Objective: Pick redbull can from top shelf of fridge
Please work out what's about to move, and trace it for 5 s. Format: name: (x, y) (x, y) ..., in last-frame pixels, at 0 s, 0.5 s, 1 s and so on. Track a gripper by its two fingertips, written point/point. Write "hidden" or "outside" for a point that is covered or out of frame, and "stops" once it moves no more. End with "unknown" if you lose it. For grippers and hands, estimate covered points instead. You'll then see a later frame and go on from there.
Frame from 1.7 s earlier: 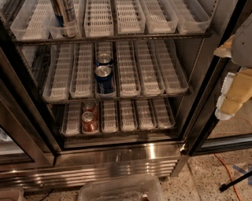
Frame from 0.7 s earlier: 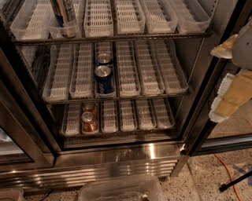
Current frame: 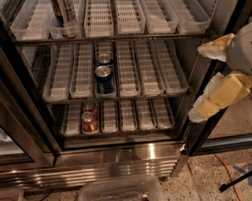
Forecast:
robot gripper: (191, 117)/(198, 49) (164, 105)/(185, 40) (137, 93)/(172, 31) (134, 95)/(169, 33) (131, 96)/(166, 35) (125, 98)/(161, 37) (113, 101)/(151, 42) (98, 98)/(142, 43) (84, 91)/(136, 39) (76, 86)/(133, 37) (74, 75)/(133, 35)

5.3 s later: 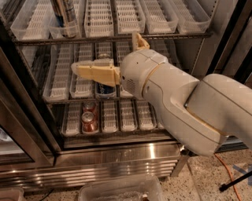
robot gripper: (72, 67)/(134, 33) (71, 65)/(132, 33) (61, 62)/(125, 29) (46, 58)/(111, 22) (34, 51)/(102, 15) (36, 49)/(100, 15) (40, 44)/(95, 16) (40, 44)/(95, 16) (43, 41)/(90, 16) (47, 38)/(86, 17) (49, 36)/(82, 18)

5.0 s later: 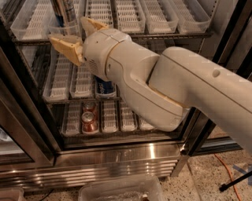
robot gripper: (49, 36)/(82, 18) (49, 37)/(84, 19) (50, 35)/(84, 18) (52, 33)/(83, 17) (54, 27)/(85, 11) (54, 21)/(85, 7) (53, 22)/(83, 8) (49, 22)/(78, 7) (45, 22)/(74, 7) (43, 19)/(73, 6) (41, 18)/(72, 5)

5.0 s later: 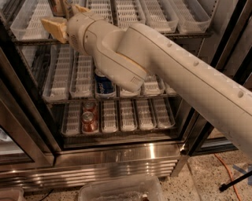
Red Bull can: (62, 13) (61, 13) (60, 13) (59, 13) (59, 13) (59, 9) (59, 4) (56, 5) (52, 11) (54, 15) (56, 19)
robot gripper: (41, 18)/(72, 5) (42, 17)/(71, 5) (44, 16)/(70, 4) (44, 15)/(69, 4) (44, 15)/(69, 4) (43, 11)/(68, 1) (43, 4)/(69, 0) (38, 4)/(66, 0) (33, 9)/(64, 0) (35, 14)/(66, 3) (37, 19)/(67, 6)

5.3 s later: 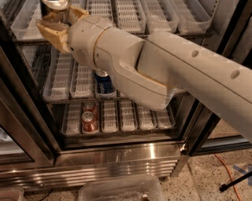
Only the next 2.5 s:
Red Bull can: (57, 22) (57, 31) (59, 42) (70, 50) (80, 59) (85, 68)
robot gripper: (38, 22)/(69, 7) (38, 38)/(69, 20) (41, 53)/(71, 31) (56, 62)/(79, 38) (68, 73)/(90, 47) (72, 81)/(93, 56)

